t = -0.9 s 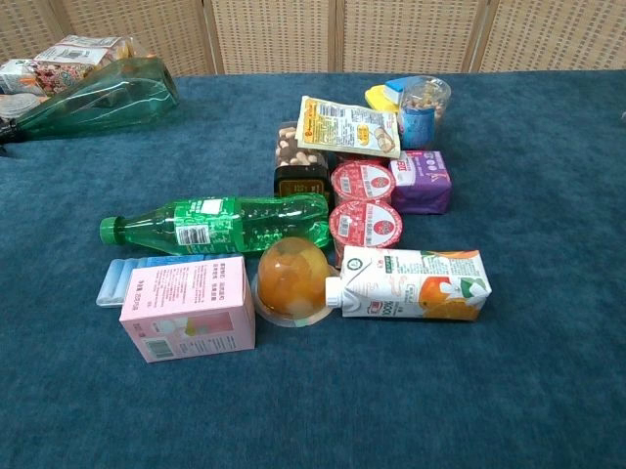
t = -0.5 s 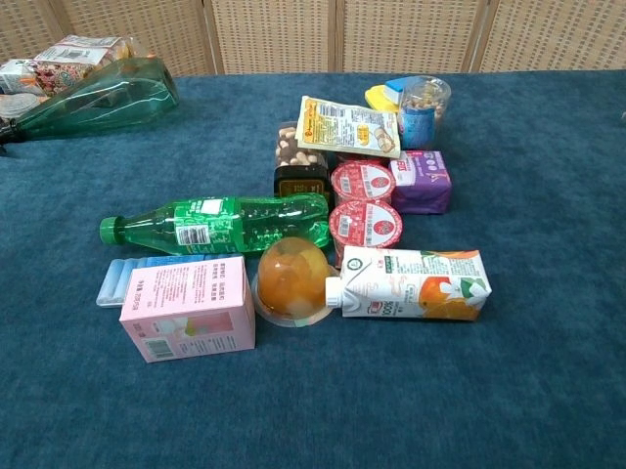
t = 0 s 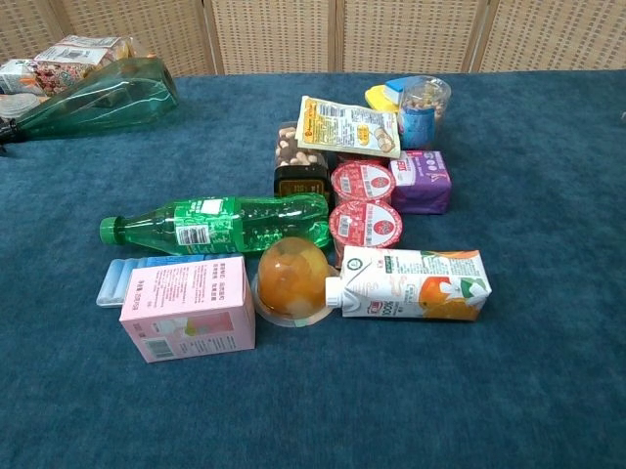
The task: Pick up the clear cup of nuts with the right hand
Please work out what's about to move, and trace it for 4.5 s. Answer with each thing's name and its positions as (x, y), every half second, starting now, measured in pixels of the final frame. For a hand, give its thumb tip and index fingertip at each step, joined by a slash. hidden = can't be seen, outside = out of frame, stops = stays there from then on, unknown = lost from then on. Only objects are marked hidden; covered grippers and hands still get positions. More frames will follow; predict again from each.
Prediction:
clear cup of nuts with blue label: (422, 119) (422, 119) (422, 119) (422, 119) (421, 120) (421, 123) (430, 125) (457, 95) (499, 8) hidden
five-fingered robot hand: outside (608, 117)/(586, 2) (497, 105)/(476, 8) (442, 106)/(429, 20) (424, 130)/(414, 46) (420, 137)/(412, 58) (428, 135)/(425, 79) (446, 122)/(445, 85) outside outside

